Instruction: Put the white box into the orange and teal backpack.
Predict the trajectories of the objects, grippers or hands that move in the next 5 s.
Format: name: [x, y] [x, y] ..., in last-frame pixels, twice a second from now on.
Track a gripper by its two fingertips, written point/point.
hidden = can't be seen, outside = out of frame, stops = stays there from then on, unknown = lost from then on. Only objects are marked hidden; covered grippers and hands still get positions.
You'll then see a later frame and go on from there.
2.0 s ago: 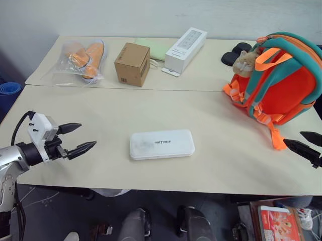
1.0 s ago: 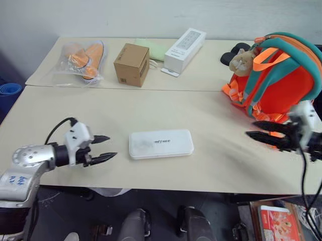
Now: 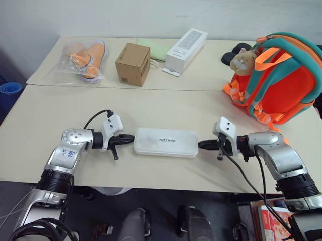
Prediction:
white flat plastic box: [166, 142] [166, 142] [167, 141] [169, 140] [170, 139] [169, 123] [151, 96] [139, 83] [132, 71] [130, 48] [134, 67]
orange and teal backpack: [278, 79] [278, 79] [278, 79] [278, 79] [278, 79] [278, 79] [277, 78] [274, 72] [263, 76] [241, 94] [236, 107]
beige plush keychain: [245, 63] [245, 63] [245, 63] [245, 63] [245, 63] [245, 63] [244, 62] [241, 57] [227, 64] [200, 94] [202, 111]
left gripper: [135, 140]/[134, 137] [130, 138]/[126, 134] [143, 139]/[140, 141] [155, 138]/[153, 140] [160, 140]/[157, 142] [158, 125]/[156, 127] [144, 101]/[142, 104] [133, 89]/[132, 92] [127, 77]/[125, 81] [121, 57]/[119, 61] [121, 78]/[120, 80]
right gripper: [198, 145]/[199, 143] [198, 146]/[199, 144] [199, 147]/[200, 145] [199, 146]/[200, 144] [198, 146]/[199, 144] [205, 144]/[207, 139] [246, 104]/[261, 98] [225, 74]/[228, 75] [223, 85]/[226, 85] [221, 119]/[224, 118] [228, 133]/[231, 131]

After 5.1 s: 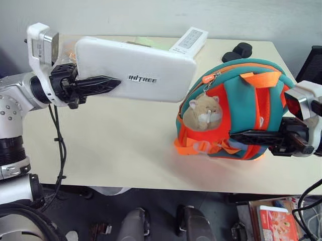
white flat plastic box: [135, 69] [152, 82] [175, 99] [197, 94] [184, 84] [197, 101] hidden hidden hidden hidden hidden
orange and teal backpack: [235, 109] [238, 113] [243, 115] [258, 121] [258, 123] [259, 124] [258, 120] [256, 119] [255, 120] [256, 125] [249, 119]
beige plush keychain: [203, 113] [205, 117] [209, 119] [210, 111] [211, 120] [205, 120] [206, 118] [201, 116] [201, 99] [197, 106] [183, 101]
left gripper: [121, 81]/[120, 82] [140, 94]/[139, 93] [165, 109]/[164, 106] [187, 104]/[186, 100] [168, 94]/[167, 91] [186, 111]/[186, 106] [232, 120]/[233, 114] [184, 113]/[186, 91] [199, 120]/[199, 94] [196, 108]/[194, 81] [185, 101]/[183, 81]
right gripper: [229, 135]/[232, 133] [231, 141]/[233, 139] [228, 144]/[231, 142] [220, 143]/[223, 141] [224, 153]/[227, 150] [222, 156]/[225, 153] [214, 145]/[217, 143] [211, 147]/[214, 145] [213, 148]/[216, 147] [214, 155]/[217, 153] [218, 148]/[221, 147]

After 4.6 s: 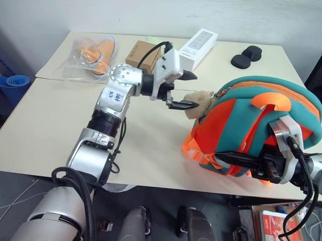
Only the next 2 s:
orange and teal backpack: [256, 125] [246, 117] [236, 109] [238, 108] [240, 106]
beige plush keychain: [199, 104] [177, 100] [155, 96] [160, 120] [165, 130]
left gripper: [199, 105]/[198, 78] [180, 99]/[178, 82] [160, 94]/[158, 85] [161, 124]/[159, 112] [162, 138]/[162, 122]
right gripper: [214, 154]/[217, 153] [220, 146]/[223, 145] [225, 139]/[228, 138] [229, 135]/[232, 134] [231, 134]/[235, 133]

